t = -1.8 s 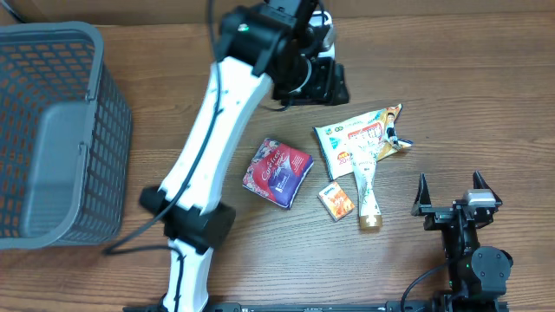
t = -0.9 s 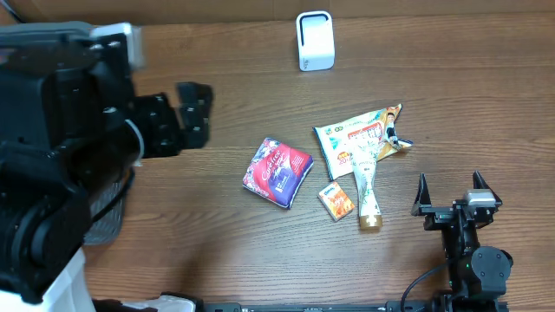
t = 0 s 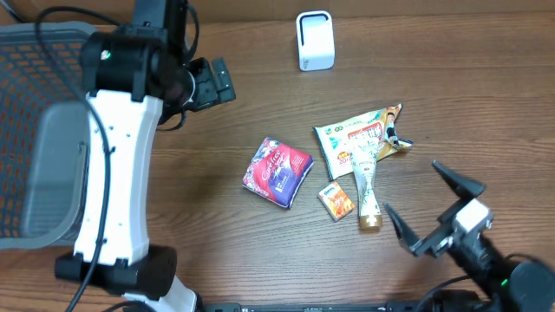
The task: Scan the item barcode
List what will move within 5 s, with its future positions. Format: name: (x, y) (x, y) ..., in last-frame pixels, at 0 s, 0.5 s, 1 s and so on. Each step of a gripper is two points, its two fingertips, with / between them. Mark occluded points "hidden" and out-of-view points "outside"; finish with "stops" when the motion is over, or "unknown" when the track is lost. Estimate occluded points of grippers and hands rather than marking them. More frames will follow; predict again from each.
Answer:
white tube with gold cap: (365, 181) (365, 181) (365, 181) (365, 181) (365, 181) (365, 181) (364, 163) (360, 119) (353, 77) (338, 47) (326, 36)
robot's left gripper: (179, 111)/(227, 92) (193, 116)/(238, 100) (198, 116)/(242, 100) stops
robot's right gripper: (385, 201)/(430, 162) (387, 138)/(419, 120) (367, 140)/(400, 142) (365, 166)/(390, 171) (353, 186)/(375, 189) (360, 186)/(375, 188) (360, 189)/(375, 191) (367, 181)/(368, 181) (348, 79)/(349, 79) (326, 48)/(326, 48) (320, 44)/(321, 44)

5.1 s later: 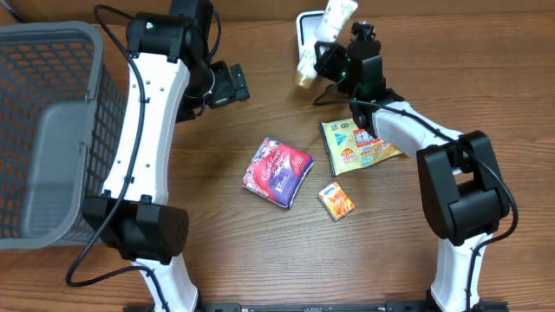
white tube with gold cap: (325, 40) (321, 58) (326, 23) (354, 18) (381, 13) (454, 18) hidden (552, 134) (552, 136) (552, 138) hidden
robot's right gripper: (318, 50)/(319, 50) (314, 69)/(315, 70) (319, 31)/(320, 31) (314, 24)/(315, 24) (316, 33)/(317, 34) (467, 20)/(468, 21) outside outside outside outside (389, 77)/(422, 92)

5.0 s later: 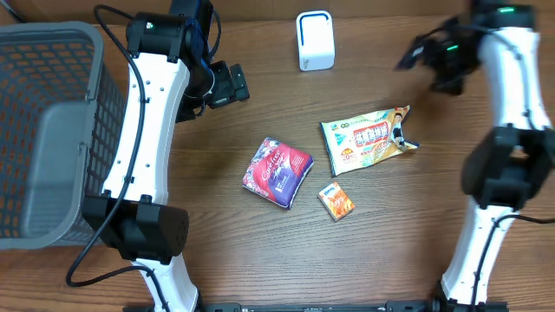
pale yellow wipes packet: (366, 141) (368, 142) (378, 149) (385, 148) (388, 147) (388, 147) (388, 147) (391, 148) (394, 149) (394, 149) (401, 149)
robot's left gripper: (198, 116)/(242, 100) (198, 116)/(242, 100) (198, 116)/(242, 100) (198, 116)/(242, 100) (201, 115)/(244, 96) (258, 107)/(297, 89) (337, 140)/(368, 132) (349, 136)/(381, 127) (348, 149)/(377, 140) (354, 147)/(377, 138) (368, 147)/(368, 147)
robot's right gripper: (389, 77)/(422, 92) (373, 136)/(408, 143) (398, 137)/(401, 138) (400, 109)/(434, 114) (416, 90)/(460, 101) (450, 68)/(504, 78) (457, 56)/(512, 65) (455, 56)/(510, 65) (473, 94)/(510, 107) (453, 130)/(454, 130) (424, 136)/(424, 136)

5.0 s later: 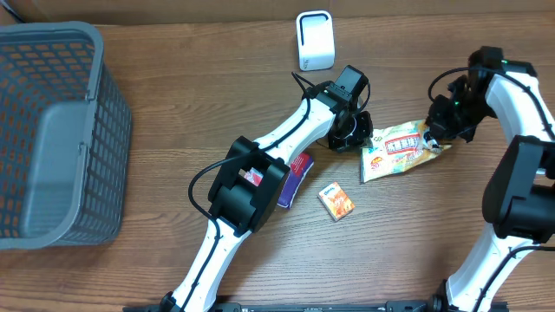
pale yellow wipes packet: (401, 149) (389, 153) (331, 129) (314, 117) (311, 114) (310, 114) (309, 114) (326, 120) (403, 134) (426, 142) (413, 147)
robot's left gripper: (368, 147)/(368, 147) (353, 144)/(353, 144) (340, 95)/(340, 95) (313, 98)/(321, 97) (233, 111)/(270, 94) (231, 113)/(271, 96) (233, 114)/(272, 97) (235, 117)/(273, 102) stops
robot's right gripper: (424, 136)/(424, 136) (442, 132)/(442, 132) (431, 113)/(433, 113) (413, 106)/(424, 111) (334, 81)/(367, 91) (315, 90)/(348, 100) (317, 107)/(331, 111) (350, 113)/(350, 113) (442, 115)/(442, 115) (473, 141)/(473, 141) (458, 138)/(458, 138)

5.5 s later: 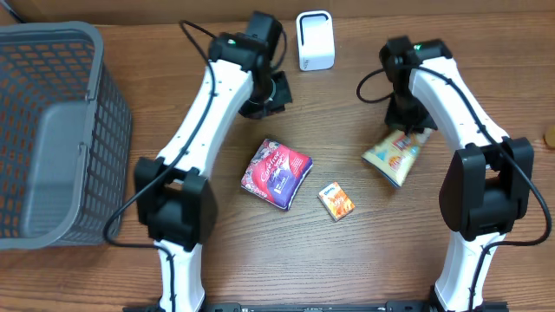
pale yellow wipes packet: (399, 152) (367, 140) (358, 142) (365, 146) (359, 149) (360, 146) (360, 146) (361, 147) (413, 158) (452, 168) (440, 173)
robot's left gripper: (278, 112)/(281, 111) (330, 129)/(330, 129) (342, 133)/(342, 133) (356, 147)/(356, 147) (350, 148)/(350, 148) (322, 137)/(322, 137) (322, 140)/(322, 140) stops
robot's right gripper: (414, 134)/(414, 134) (384, 124)/(384, 124) (374, 126)/(374, 126) (358, 123)/(366, 125) (363, 107)/(395, 118) (388, 127)/(412, 144) (372, 133)/(386, 147) (374, 147)/(374, 147) (427, 142)/(427, 142) (463, 151)/(463, 151) (442, 166)/(444, 167)

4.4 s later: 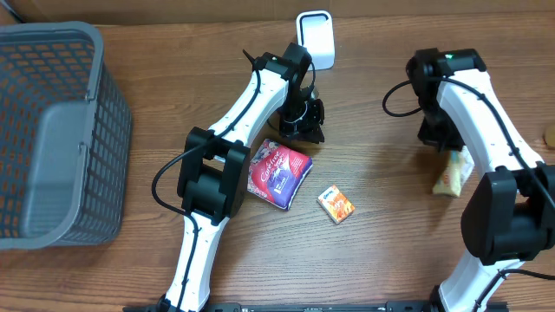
pale yellow wipes packet: (454, 166) (442, 172) (411, 175) (387, 151) (362, 135) (345, 129) (355, 144) (367, 165) (367, 165) (364, 165) (360, 165)
robot's left gripper: (321, 140)/(321, 140) (322, 142)/(322, 142) (322, 143)/(323, 142) (320, 143)/(324, 142) (327, 139)/(344, 134) (315, 117)/(339, 108) (319, 110)/(336, 105) (302, 109)/(319, 102) (297, 124)/(323, 115) (301, 130)/(330, 122) (300, 131)/(330, 123)
robot's right gripper: (460, 153)/(460, 153) (448, 167)/(449, 167) (405, 160)/(415, 162) (383, 127)/(383, 127) (369, 126)/(369, 126) (351, 119)/(351, 119) (342, 97)/(342, 97) (370, 106)/(386, 113) (389, 116)/(431, 125) (379, 131)/(417, 134) (375, 143)/(398, 146)

